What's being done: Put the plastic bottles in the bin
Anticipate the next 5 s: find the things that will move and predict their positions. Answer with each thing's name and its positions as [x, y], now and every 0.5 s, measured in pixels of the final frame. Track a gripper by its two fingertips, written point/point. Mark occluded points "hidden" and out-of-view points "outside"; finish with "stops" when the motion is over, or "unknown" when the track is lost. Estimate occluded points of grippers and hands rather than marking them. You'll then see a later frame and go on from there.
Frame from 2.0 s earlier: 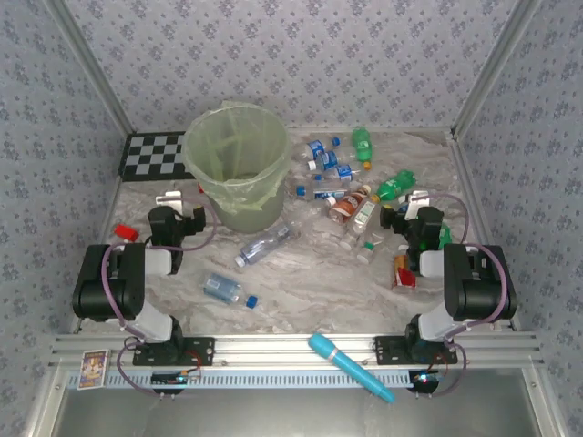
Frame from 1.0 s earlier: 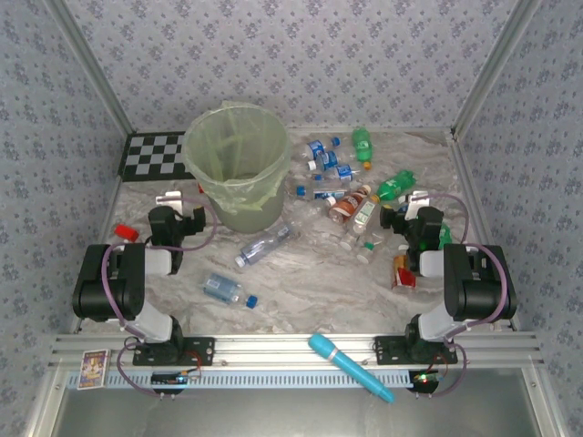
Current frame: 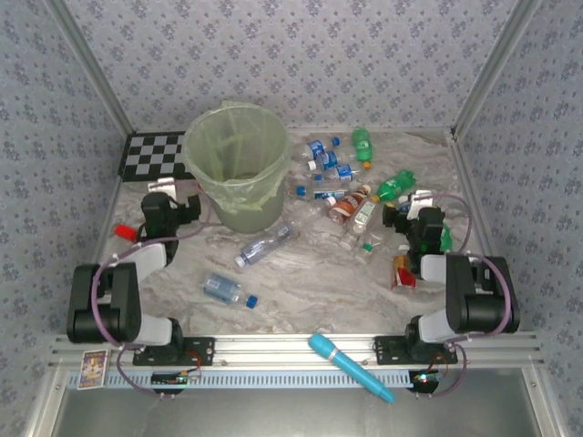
short water bottle with blue cap: [228, 290] [228, 290] [228, 290] [228, 290] [228, 290] [228, 290] [226, 289] [221, 286] [206, 257] [189, 191] hidden
robot's left gripper: [158, 201]/[190, 197] [135, 190]/[166, 173] [155, 194]/[185, 175] [176, 213]/[210, 200] [167, 262]/[194, 237] [193, 300]/[209, 271] [207, 306]/[221, 278] [210, 296]/[219, 278] [187, 268]/[194, 249] [155, 203]/[163, 183] [185, 124]/[197, 106]
robot's right gripper: [392, 204]/[423, 206] [428, 187]/[455, 205] [422, 184]/[447, 204] [371, 194]/[403, 203] [358, 194]/[391, 198] [356, 195]/[390, 197] [356, 195]/[390, 197] [351, 193]/[385, 194] [344, 181]/[377, 182] [344, 175]/[378, 176] [351, 172]/[386, 173]

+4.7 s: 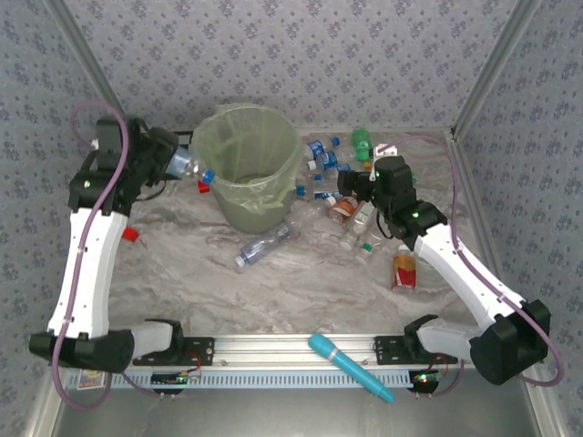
short water bottle with blue cap: [182, 165] hidden hidden [259, 178] [254, 185] stops
small clear bottle with green band: [372, 244] [372, 244] [372, 244] [372, 244] [372, 244] [372, 244] [372, 244] [372, 243] [377, 233] [378, 193] [331, 137]
robot's left gripper: [158, 162]/[168, 142] [213, 105]/[227, 90] [234, 121]/[254, 108] [229, 124]/[258, 105] [221, 130]/[253, 112] [210, 145]/[240, 126] [187, 165]/[218, 146] [180, 163]/[212, 146] [180, 163]/[212, 147] [177, 161]/[210, 145] [171, 160]/[206, 146]
robot's right gripper: [346, 173]/[381, 173] [354, 173]/[390, 174] [367, 186]/[403, 187] [366, 189]/[403, 191] [378, 203]/[407, 213] [379, 222]/[399, 236] [374, 221]/[393, 233] [371, 226]/[386, 236] [377, 213]/[392, 222] [379, 176]/[394, 185] [331, 105]/[349, 109]

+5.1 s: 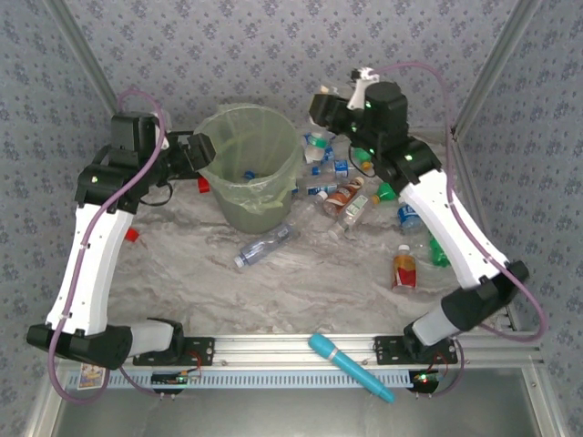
small clear bottle with green band: [320, 125] [256, 114] [257, 146] [258, 178] [260, 184] stops
long bluish bottle with white cap: [266, 245] [266, 245] [266, 245] [266, 245] [266, 245] [266, 245] [267, 245] [268, 246] [271, 250] [274, 253] [285, 242]
robot's left gripper: [171, 162]/[205, 148] [158, 167]/[193, 152] [154, 171]/[190, 156] [158, 179]/[194, 166] [178, 215]/[209, 208] [212, 244]/[240, 242] [230, 247]/[257, 248] [251, 264]/[276, 269] [260, 256]/[284, 263] [263, 262]/[278, 268] [274, 254]/[289, 262]
robot's right gripper: [317, 99]/[334, 103] [248, 91]/[265, 92] [224, 110]/[255, 110] [236, 109]/[269, 107] [282, 128]/[316, 127] [329, 149]/[364, 153] [336, 155]/[373, 159] [339, 164]/[375, 167] [343, 165]/[380, 169] [351, 167]/[387, 173] [353, 167]/[389, 174]

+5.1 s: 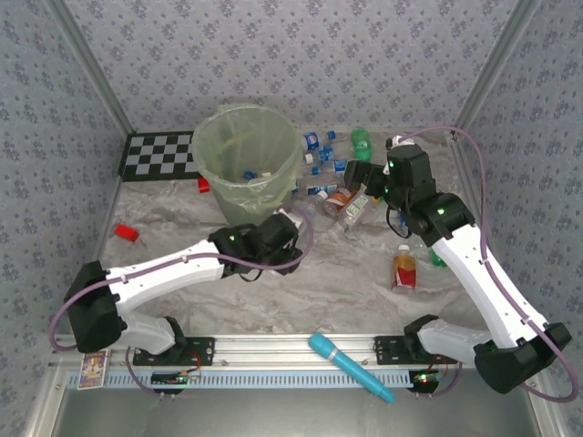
long bluish bottle with white cap: [290, 236] [302, 182] [261, 143] [260, 154] [258, 166] hidden hidden hidden hidden hidden hidden
robot's left gripper: [279, 247]/[294, 255] [287, 193]/[304, 201] [249, 156]/[266, 162] [235, 142]/[252, 147] [235, 138]/[256, 144] [226, 139]/[262, 147] [217, 140]/[255, 146] [213, 151]/[251, 154] [202, 156]/[241, 156] [201, 162]/[239, 163] [197, 180]/[235, 183]
robot's right gripper: [354, 168]/[390, 175] [359, 160]/[395, 169] [346, 157]/[380, 159] [333, 165]/[366, 160] [342, 170]/[376, 164] [344, 172]/[378, 168] [345, 189]/[375, 198] [358, 193]/[382, 209] [351, 197]/[371, 210] [356, 202]/[372, 213] [351, 213]/[370, 223]

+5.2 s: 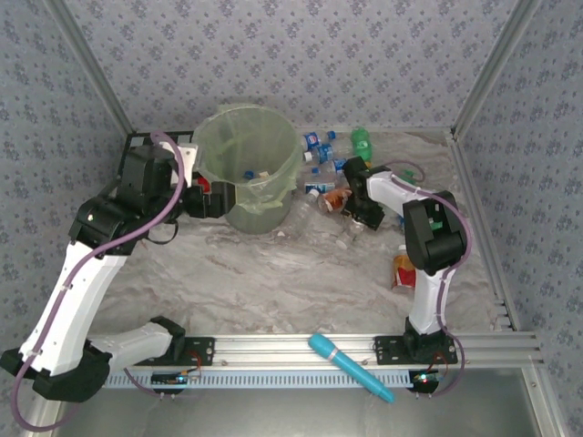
clear bottle with white and green label: [364, 211] [365, 193] [347, 165] [300, 127] [259, 117] [249, 138] [246, 154] [245, 169] [245, 175] stops
brown tea bottle: [340, 197] [348, 205] [354, 210] stops
robot's left gripper: [191, 187]/[229, 191] [194, 173]/[233, 175] [193, 145]/[230, 143] [185, 141]/[222, 138] [167, 152]/[205, 148] [162, 157]/[201, 153] [163, 159]/[202, 155] [184, 166]/[219, 162] [192, 170]/[226, 164] [189, 176]/[221, 165] [187, 180]/[218, 169]
robot's right gripper: [354, 217]/[371, 226] [363, 202]/[378, 210] [347, 143]/[361, 154] [292, 100]/[306, 109] [252, 91]/[265, 100] [242, 95]/[264, 111] [244, 98]/[271, 114] [284, 121]/[314, 136] [325, 165]/[354, 184] [308, 185]/[330, 199] [304, 199]/[323, 212]

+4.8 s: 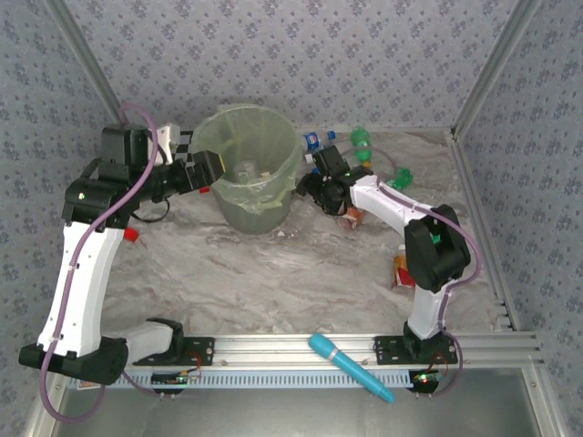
clear unlabelled bottle with white cap: [302, 216] [305, 213] [310, 208] [319, 201] [338, 174] [326, 139] [276, 122] [246, 128] [233, 158] [254, 176] [254, 176]
robot's left gripper: [187, 178]/[218, 166] [187, 180]/[218, 169] [187, 180]/[219, 169] [189, 174]/[220, 163] [200, 167]/[230, 158] [196, 160]/[228, 153] [178, 164]/[212, 157] [172, 170]/[207, 163] [172, 171]/[207, 164] [187, 171]/[221, 166] [227, 166]/[260, 167]
robot's right gripper: [303, 192]/[323, 205] [301, 203]/[319, 215] [301, 208]/[317, 218] [309, 199]/[324, 210] [343, 169]/[357, 182] [335, 118]/[350, 131] [265, 105]/[282, 116] [235, 120]/[252, 129] [229, 117]/[259, 134] [245, 108]/[276, 124] [311, 134]/[342, 152]

